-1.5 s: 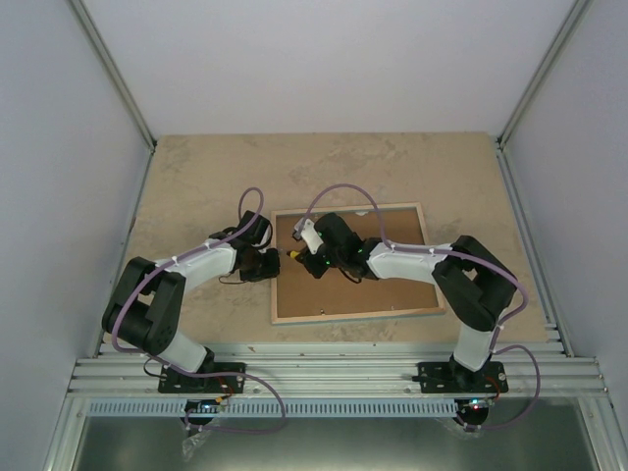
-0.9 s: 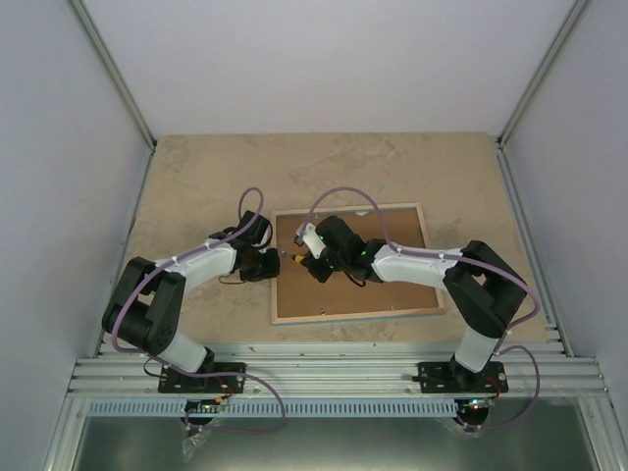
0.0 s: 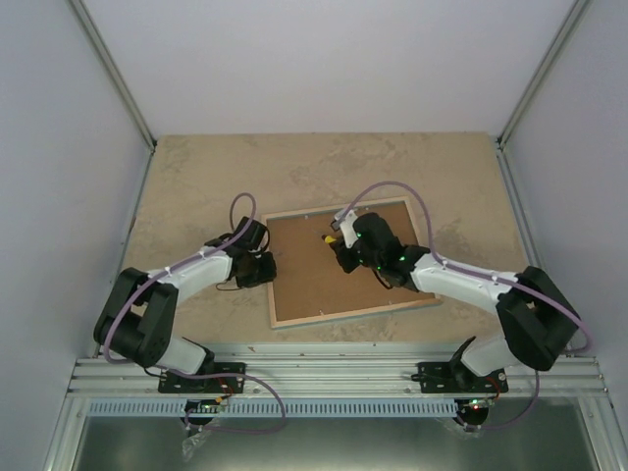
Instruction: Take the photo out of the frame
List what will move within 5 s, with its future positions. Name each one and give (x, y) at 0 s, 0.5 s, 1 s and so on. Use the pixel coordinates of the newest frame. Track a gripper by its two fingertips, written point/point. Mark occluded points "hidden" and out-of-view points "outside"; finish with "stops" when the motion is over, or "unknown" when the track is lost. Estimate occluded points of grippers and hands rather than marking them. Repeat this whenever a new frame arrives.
wooden picture frame: (346, 257) (337, 251) (328, 244) (327, 243) (327, 243) (329, 244) (336, 252) (340, 254) (342, 253) (345, 244) (345, 241)
robot's left gripper: (267, 277)/(273, 275) (261, 286)/(267, 281) (247, 250)/(270, 241) (239, 225)/(266, 225) (250, 219)/(272, 221) (254, 221)/(269, 222) (257, 241)/(273, 240) (258, 241)/(278, 241) (263, 245)/(276, 245) (269, 254)/(277, 254) (274, 272)/(281, 271)
robot's right gripper: (331, 244)/(336, 241) (344, 239)/(349, 236) (341, 240)/(346, 237) (342, 239)/(347, 236) (344, 241)/(349, 238) (344, 242)/(349, 238) (344, 242)/(349, 239) (343, 243)/(348, 239) (343, 243)/(348, 239) (340, 245)/(344, 242) (323, 257)/(327, 253)

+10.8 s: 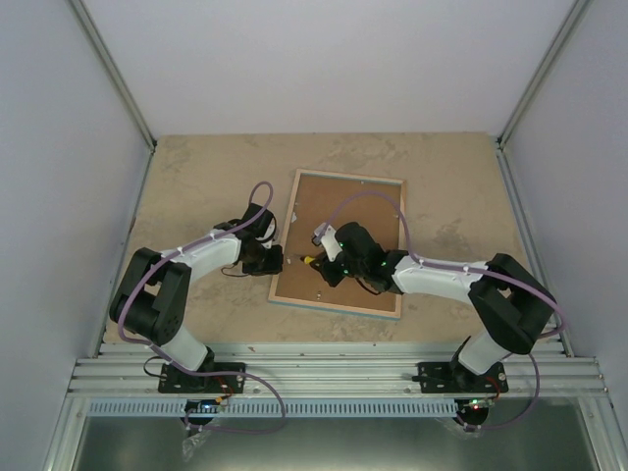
wooden picture frame: (342, 239) (342, 239) (342, 239) (342, 247) (341, 249) (341, 249) (341, 252) (339, 259) stops
yellow-handled screwdriver: (309, 260) (305, 269) (309, 264) (317, 249) (323, 243) (326, 242) (321, 240) (312, 237) (306, 238) stops
robot's left gripper: (275, 270)/(280, 270) (275, 270)/(280, 270) (275, 270)/(280, 270) (276, 279)/(281, 279) (268, 276)/(287, 274) (271, 249)/(288, 247) (280, 247)/(286, 247) (277, 259)/(282, 259) stops
robot's right gripper: (311, 264)/(315, 260) (308, 272)/(312, 268) (311, 268)/(315, 264) (317, 254)/(321, 251) (327, 247)/(331, 244) (329, 246)/(334, 243) (324, 244)/(328, 241) (311, 241)/(316, 237) (308, 244)/(312, 240) (306, 241)/(310, 238) (305, 239)/(309, 236)

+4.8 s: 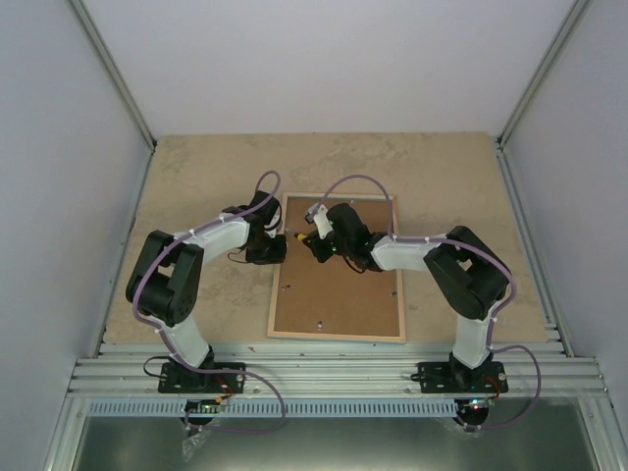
wooden picture frame: (338, 263) (338, 263) (338, 265) (335, 267) (328, 265) (321, 255) (321, 255) (321, 255) (323, 254) (331, 246) (342, 236)
yellow-handled screwdriver: (302, 237) (303, 233) (307, 233) (313, 233) (330, 229) (355, 225) (358, 225) (360, 227) (361, 229) (360, 232) (358, 236)
robot's left gripper: (277, 261)/(282, 261) (277, 262)/(282, 261) (276, 263)/(282, 263) (273, 267)/(278, 267) (267, 276)/(272, 274) (264, 282)/(272, 276) (246, 242)/(267, 234) (250, 207)/(276, 208) (263, 200)/(287, 205) (266, 201)/(280, 204) (266, 214)/(274, 214)
robot's right gripper: (305, 240)/(309, 237) (306, 236)/(310, 233) (309, 235)/(314, 233) (316, 238)/(320, 235) (334, 234)/(339, 231) (356, 229)/(362, 227) (360, 229)/(365, 227) (362, 231)/(368, 229) (364, 235)/(369, 233) (364, 237)/(370, 235) (360, 241)/(365, 239)

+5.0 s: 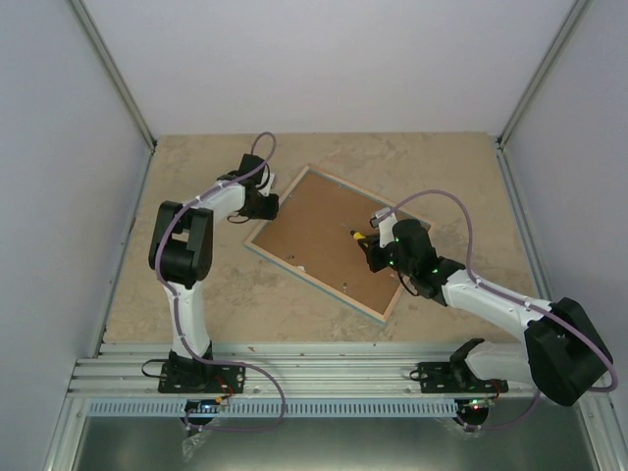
wooden picture frame: (342, 235) (350, 244) (358, 254) (364, 263) stops
yellow-handled screwdriver: (358, 236) (349, 234) (339, 233) (328, 240) (319, 243) (313, 244) (311, 246) stops
robot's left gripper: (266, 213)/(274, 214) (270, 232)/(278, 232) (275, 254)/(284, 254) (280, 270)/(290, 270) (277, 276)/(290, 275) (282, 269)/(290, 269) stops
robot's right gripper: (360, 241)/(365, 238) (352, 239)/(357, 237) (342, 236)/(346, 234) (331, 244)/(336, 242) (319, 246)/(323, 244) (315, 247)/(319, 244) (312, 250)/(317, 247) (312, 252)/(316, 249) (312, 253)/(316, 250) (313, 255)/(317, 251) (317, 254)/(321, 251)

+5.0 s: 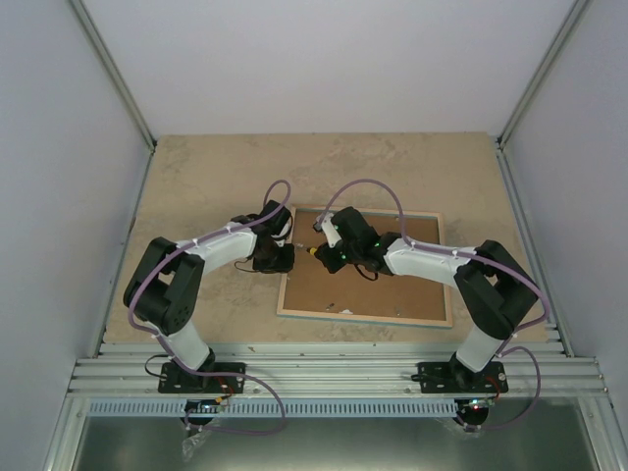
wooden picture frame: (366, 263) (366, 263) (364, 261) (350, 251) (341, 251) (341, 251) (341, 251) (341, 251) (345, 247) (350, 240) (348, 240)
yellow-handled screwdriver: (313, 250) (316, 249) (324, 243) (334, 229) (335, 229) (346, 231) (355, 234) (361, 235) (360, 237) (355, 240) (351, 240)
robot's left gripper: (284, 269)/(289, 269) (284, 269)/(289, 269) (282, 269)/(287, 269) (272, 286)/(278, 283) (259, 277)/(277, 267) (247, 223)/(270, 223) (262, 213)/(284, 218) (270, 216)/(287, 221) (273, 218)/(284, 221) (274, 236)/(283, 237) (271, 254)/(279, 254)
robot's right gripper: (317, 254)/(322, 251) (319, 254)/(323, 251) (329, 244)/(333, 241) (338, 232)/(342, 229) (338, 233)/(342, 231) (350, 236)/(354, 233) (358, 239)/(363, 236) (363, 240)/(369, 238) (362, 242)/(367, 240) (358, 244)/(363, 242) (349, 247)/(354, 244)

